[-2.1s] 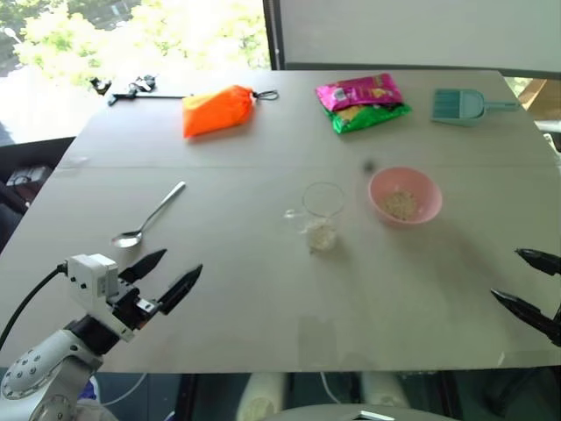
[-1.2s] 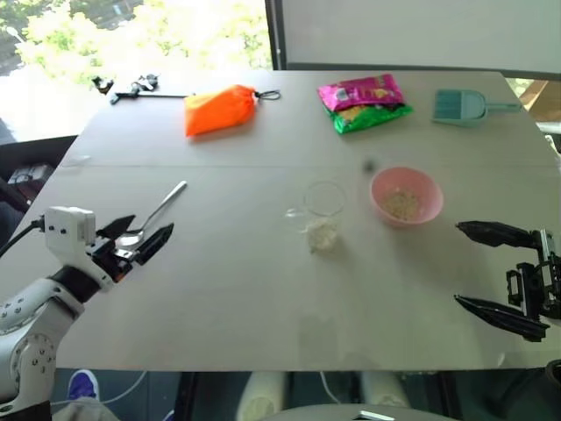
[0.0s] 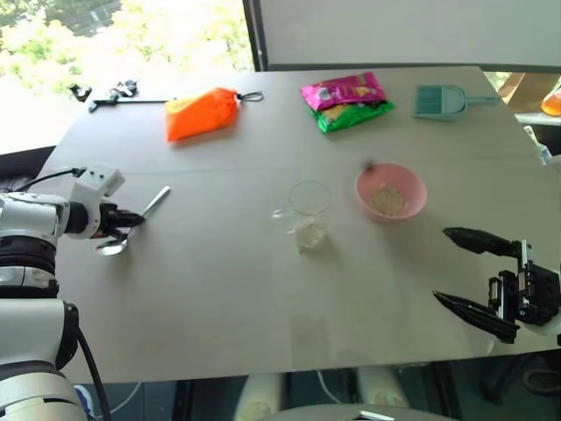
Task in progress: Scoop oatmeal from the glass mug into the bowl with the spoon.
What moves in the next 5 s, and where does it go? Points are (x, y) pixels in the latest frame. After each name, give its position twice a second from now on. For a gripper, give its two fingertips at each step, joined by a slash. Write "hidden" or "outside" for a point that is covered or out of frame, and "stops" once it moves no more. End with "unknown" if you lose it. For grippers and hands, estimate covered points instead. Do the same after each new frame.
metal spoon: (135, 224) (184, 175) (246, 115) (307, 105) (322, 106) (319, 111) (319, 112) (328, 110) (351, 105) (373, 100) (375, 102)
left gripper: (142, 218)/(146, 220) (190, 171)/(193, 175) (249, 113)/(253, 118) (305, 104)/(308, 110) (319, 106)/(322, 111) (318, 110)/(321, 115) (317, 111)/(320, 115) (306, 130)/(313, 135) (279, 175)/(293, 183) (252, 220)/(273, 231) (268, 203)/(292, 211)
right gripper: (432, 292)/(442, 231) (407, 223)/(426, 179) (377, 140)/(407, 115) (333, 98)/(351, 89) (322, 88)/(325, 80) (325, 87)/(326, 79) (325, 89)/(329, 83) (337, 88)/(341, 83) (363, 85)/(367, 79) (389, 82)/(393, 75) (392, 84)/(395, 77)

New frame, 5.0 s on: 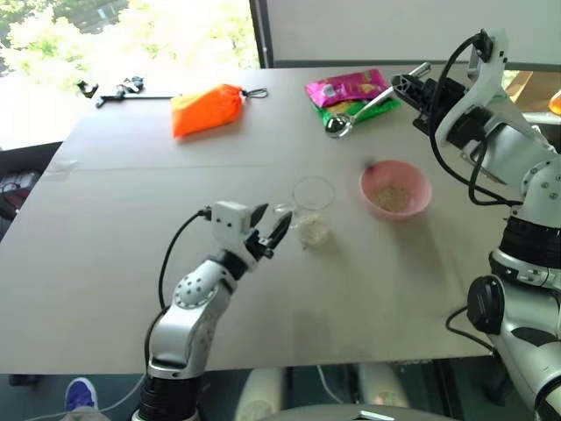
metal spoon: (375, 102) (376, 108) (376, 110) (369, 111) (361, 112) (355, 123) (352, 127) (367, 116) (383, 111) (388, 108) (397, 104)
glass mug: (310, 211) (306, 213) (296, 206) (309, 172) (329, 143) (337, 135) (333, 138) (337, 138) (337, 145) (332, 152) (330, 152)
left gripper: (268, 203)/(292, 211) (273, 205)/(280, 209) (265, 192)/(273, 195) (278, 155)/(285, 159) (299, 123)/(306, 126) (312, 113)/(318, 116) (310, 112)/(316, 115) (309, 113)/(315, 116) (310, 122)/(316, 125) (307, 130)/(313, 132) (304, 131)/(311, 132)
right gripper: (392, 84)/(395, 77) (392, 92)/(395, 85) (392, 93)/(395, 86) (380, 94)/(385, 88) (366, 96)/(372, 90) (350, 122)/(355, 117) (352, 120)/(356, 114) (380, 98)/(383, 92) (393, 98)/(397, 91) (404, 94)/(407, 88) (414, 88)/(418, 82)

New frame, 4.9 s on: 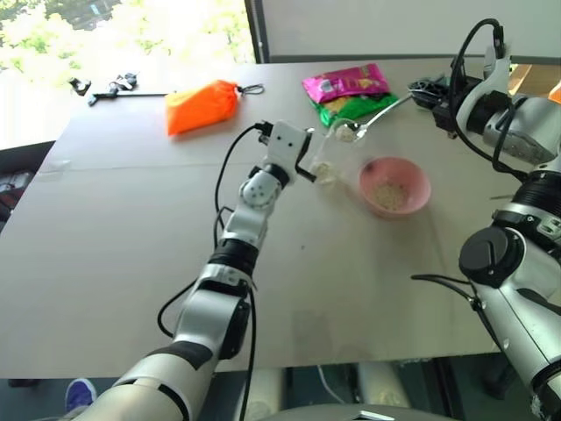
metal spoon: (393, 106) (414, 94) (424, 118) (434, 142) (424, 160) (402, 106) (361, 112) (345, 121) (304, 161) (258, 167) (259, 174)
glass mug: (330, 152) (330, 152) (332, 151) (334, 150) (334, 150) (311, 154) (306, 157) (301, 165) (292, 174) (251, 176) (253, 181)
left gripper: (305, 131)/(311, 132) (302, 131)/(309, 132) (306, 128)/(312, 130) (309, 126)/(315, 128) (309, 125)/(316, 128) (284, 133)/(291, 135) (277, 135)/(285, 138) (271, 144)/(279, 146) (261, 155)/(267, 157) (215, 165)/(223, 166) (196, 188)/(233, 189)
right gripper: (408, 91)/(412, 85) (437, 76)/(440, 69) (443, 100)/(446, 94) (448, 124)/(452, 119) (422, 146)/(429, 139) (419, 89)/(423, 80) (376, 89)/(380, 82) (370, 85)/(383, 75) (359, 94)/(390, 76) (421, 207)/(456, 181) (420, 232)/(451, 203)

